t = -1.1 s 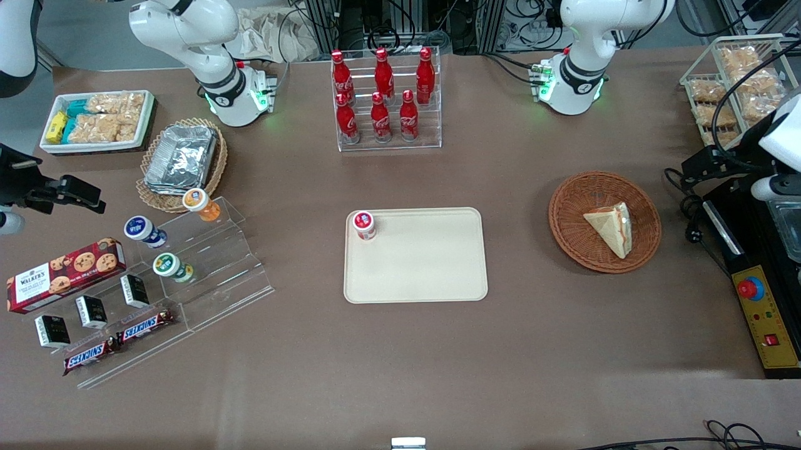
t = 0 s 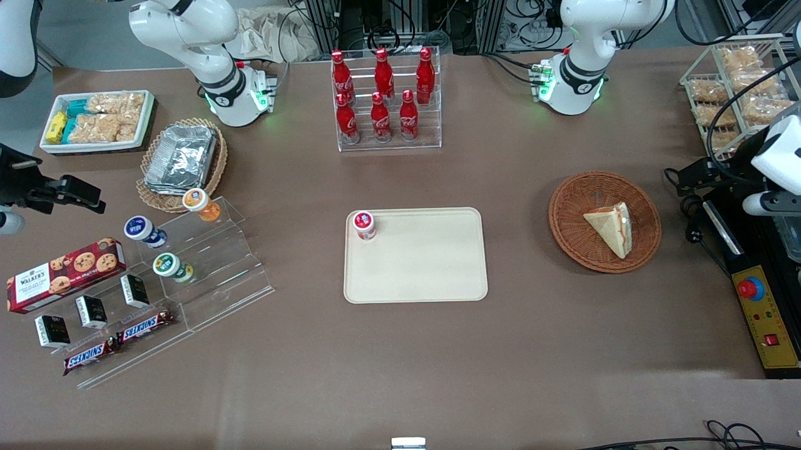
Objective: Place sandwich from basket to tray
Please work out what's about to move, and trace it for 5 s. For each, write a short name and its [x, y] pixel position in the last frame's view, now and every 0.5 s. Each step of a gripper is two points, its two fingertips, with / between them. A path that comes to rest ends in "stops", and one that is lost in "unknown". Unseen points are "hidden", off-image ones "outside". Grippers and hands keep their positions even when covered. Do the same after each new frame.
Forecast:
triangular sandwich: [611, 228] [611, 228] [611, 228] [611, 228] [611, 228] [611, 228] [612, 228] [614, 228] [590, 228] [534, 239] [497, 254]
gripper: [678, 193]/[729, 193] [667, 188]/[715, 187] [636, 193]/[676, 182] [624, 200]/[653, 179] [610, 212]/[635, 191] [601, 224]/[625, 203] [603, 226]/[622, 207] [610, 224]/[619, 215] [595, 218]/[603, 213] [526, 231]/[534, 228] [495, 243]/[504, 241]

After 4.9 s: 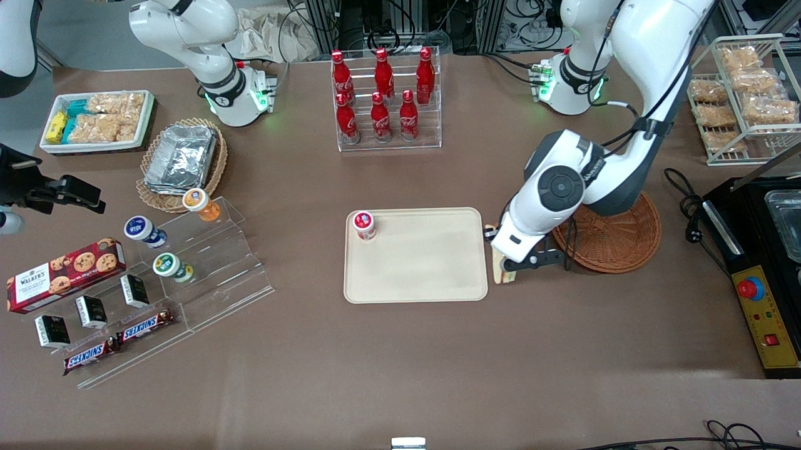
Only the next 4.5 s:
triangular sandwich: [502, 254] [482, 255] [471, 256] stops
gripper: [500, 241]/[509, 239] [477, 243]/[486, 242] [462, 246]/[471, 245] [466, 244]/[476, 243] [457, 247]/[487, 243] [460, 245]/[496, 239] [498, 232]/[538, 228] [502, 231]/[542, 228] [575, 229]/[620, 229] [637, 210]/[686, 210]

